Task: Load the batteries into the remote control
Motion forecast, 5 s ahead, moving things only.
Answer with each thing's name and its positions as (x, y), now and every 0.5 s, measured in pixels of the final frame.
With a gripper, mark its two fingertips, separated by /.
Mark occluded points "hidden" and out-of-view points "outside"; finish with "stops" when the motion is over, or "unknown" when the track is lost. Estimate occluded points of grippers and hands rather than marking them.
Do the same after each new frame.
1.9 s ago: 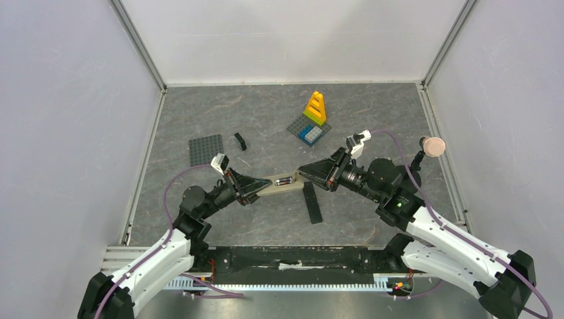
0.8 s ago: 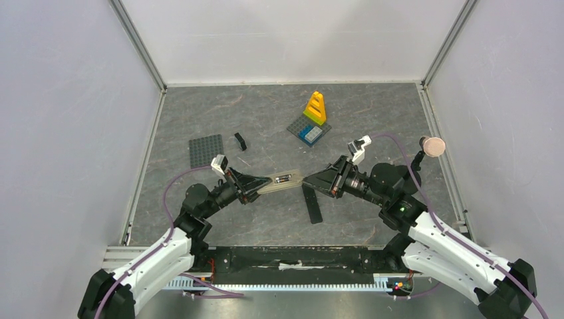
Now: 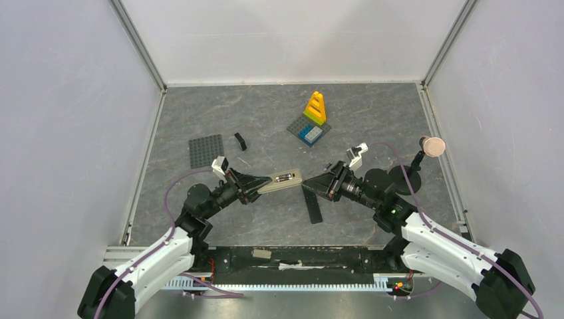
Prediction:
beige remote control: (279, 181) (273, 185) (253, 176) (233, 170) (229, 169) (230, 170) (262, 191) (269, 200) (268, 204) stops
beige battery cover: (262, 254) (261, 257) (261, 257) (261, 257) hidden hidden hidden (308, 210) stops
robot's left gripper: (271, 181)/(270, 178) (266, 183)/(267, 180) (248, 174)/(250, 171) (229, 167)/(232, 164) (227, 166)/(230, 163) (228, 167)/(231, 164) (257, 189)/(260, 186) (264, 197)/(266, 194) (259, 207)/(265, 200) (241, 208)/(252, 200) (257, 195)/(257, 195)
robot's right gripper: (303, 183)/(305, 185) (294, 208)/(304, 205) (272, 256)/(275, 233) (259, 262)/(258, 239) (255, 256)/(255, 247) (266, 238)/(268, 233) (297, 201)/(302, 199) (301, 200)/(306, 198) stops

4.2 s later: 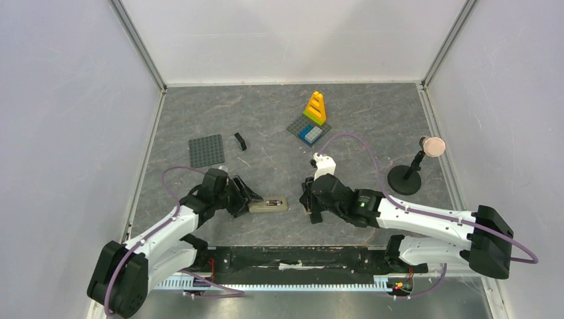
beige battery cover: (308, 209) (307, 208) (307, 208) (307, 207) (306, 206) (305, 206) (303, 201) (299, 192) (296, 188) (296, 194) (297, 206)
robot's left gripper: (252, 207)/(261, 199) (238, 206)/(246, 199) (267, 198)/(267, 198) (269, 205)/(269, 205) (268, 204)/(268, 204) (268, 203)/(268, 203) (281, 181)/(283, 180) (283, 191)/(290, 191) (288, 191)/(296, 194) (295, 192)/(295, 192) (293, 206)/(293, 206)
robot's right gripper: (302, 198)/(307, 197) (302, 197)/(307, 196) (300, 198)/(305, 197) (300, 199)/(305, 197) (300, 199)/(305, 198) (300, 199)/(305, 198) (297, 194)/(302, 194) (300, 180)/(304, 182) (297, 178)/(300, 182) (295, 182)/(299, 186) (297, 187)/(314, 183)

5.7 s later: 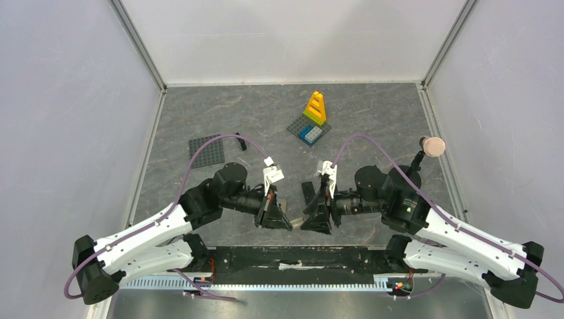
beige battery cover: (298, 222) (296, 223) (295, 224) (291, 223) (287, 222) (280, 210) (276, 207) stops
robot's left gripper: (292, 227)/(292, 227) (291, 228)/(291, 228) (290, 228)/(290, 228) (289, 228)/(289, 229) (258, 197)/(273, 202) (238, 203)/(251, 195) (244, 204)/(255, 196) (244, 207)/(255, 200) stops
robot's right gripper: (300, 226)/(303, 212) (299, 227)/(300, 221) (296, 228)/(297, 220) (295, 225)/(296, 224) (293, 222)/(294, 222) (278, 212)/(279, 212) (274, 203)/(274, 203) (273, 204)/(274, 204) (274, 204)/(275, 204) (273, 203)/(273, 204) (273, 205)/(279, 206)

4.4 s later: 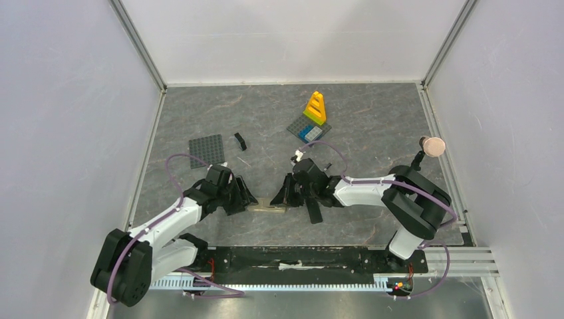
robot's left gripper: (245, 208)/(256, 202) (247, 206)/(257, 201) (248, 206)/(258, 201) (248, 206)/(258, 201) (248, 206)/(258, 201) (248, 206)/(258, 201) (248, 206)/(258, 201) (248, 206)/(258, 201) (248, 206)/(258, 201) (244, 202)/(254, 196) (223, 178)/(237, 171)
robot's right gripper: (273, 204)/(274, 204) (274, 205)/(278, 206) (272, 204)/(280, 206) (274, 202)/(283, 204) (279, 202)/(285, 203) (279, 202)/(283, 202) (278, 202)/(280, 203) (279, 205)/(281, 205) (279, 205)/(280, 206) (278, 203)/(281, 203) (269, 197)/(282, 186)

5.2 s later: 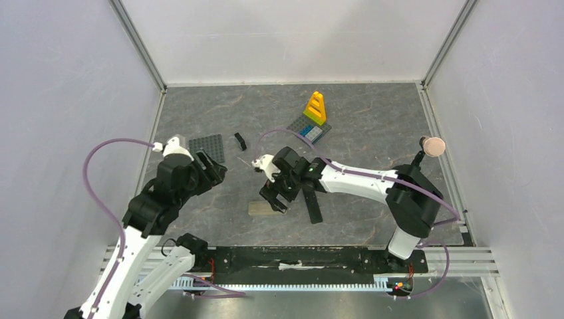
beige remote control: (267, 208) (267, 208) (267, 208) (263, 201) (254, 186) (245, 170) (245, 168) (235, 164) (227, 179) (219, 189) (219, 189)
robot's left gripper: (209, 177)/(225, 168) (205, 179)/(221, 170) (205, 178)/(221, 169) (200, 177)/(215, 169) (223, 159)/(235, 161) (246, 155)/(250, 165) (250, 158)/(252, 165) (233, 157)/(240, 156) (222, 178)/(233, 171) (212, 190)/(220, 182) (212, 192)/(220, 183)
robot's right gripper: (274, 209)/(284, 189) (273, 217)/(276, 198) (276, 214)/(277, 202) (269, 206)/(273, 194) (251, 186)/(256, 176) (250, 183)/(250, 176) (250, 185)/(250, 178) (256, 176)/(268, 164) (295, 183)/(318, 176) (303, 200)/(325, 192) (304, 203)/(324, 195)

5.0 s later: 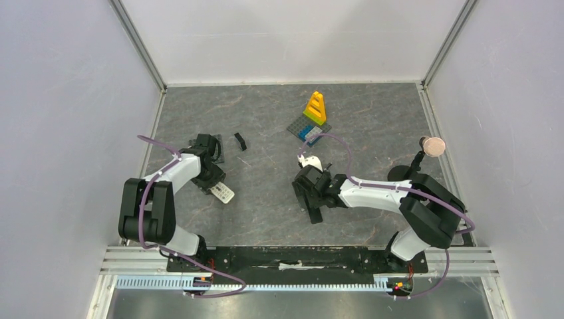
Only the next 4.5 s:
black remote control: (312, 203) (312, 203) (309, 204) (300, 199) (289, 193) (281, 190) (278, 193) (275, 195) (269, 200) (266, 202)
robot's left gripper: (212, 192)/(220, 183) (209, 194)/(220, 182) (211, 172)/(223, 161) (245, 169)/(256, 164) (261, 169)/(269, 164) (258, 166)/(265, 160) (270, 177)/(273, 174) (267, 178)/(267, 178) (257, 183)/(257, 183) (255, 184)/(255, 184)
robot's right gripper: (304, 203)/(324, 195) (304, 202)/(319, 196) (303, 201)/(311, 198) (284, 187)/(291, 182) (279, 189)/(285, 183) (277, 191)/(283, 186) (276, 195)/(282, 190) (271, 197)/(283, 187) (273, 210)/(285, 195) (274, 215)/(282, 205)

